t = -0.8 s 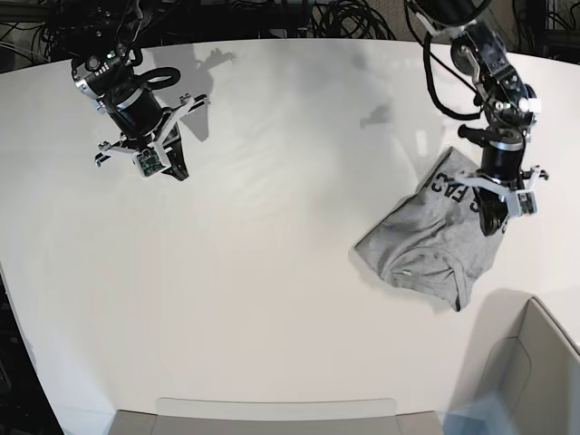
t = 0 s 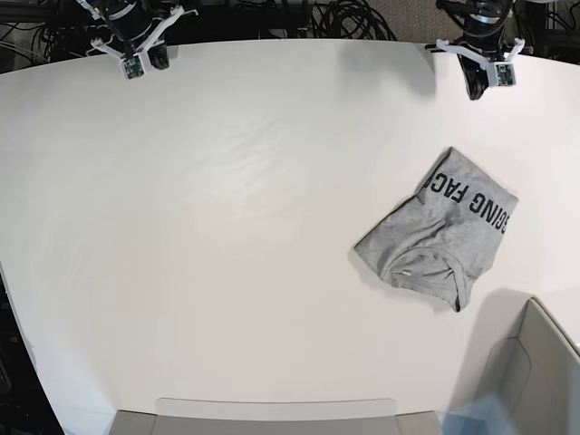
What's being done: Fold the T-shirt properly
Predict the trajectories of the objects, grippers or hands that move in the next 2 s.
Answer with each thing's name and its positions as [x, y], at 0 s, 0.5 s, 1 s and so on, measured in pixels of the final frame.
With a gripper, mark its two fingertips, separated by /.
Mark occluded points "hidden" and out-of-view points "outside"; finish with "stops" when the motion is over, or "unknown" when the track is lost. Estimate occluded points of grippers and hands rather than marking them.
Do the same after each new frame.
robot's left gripper: [465, 89]/[464, 89] [449, 20]/[449, 20] outside outside outside
robot's right gripper: [157, 66]/[157, 66] [152, 20]/[152, 20] [146, 0]/[146, 0] outside outside

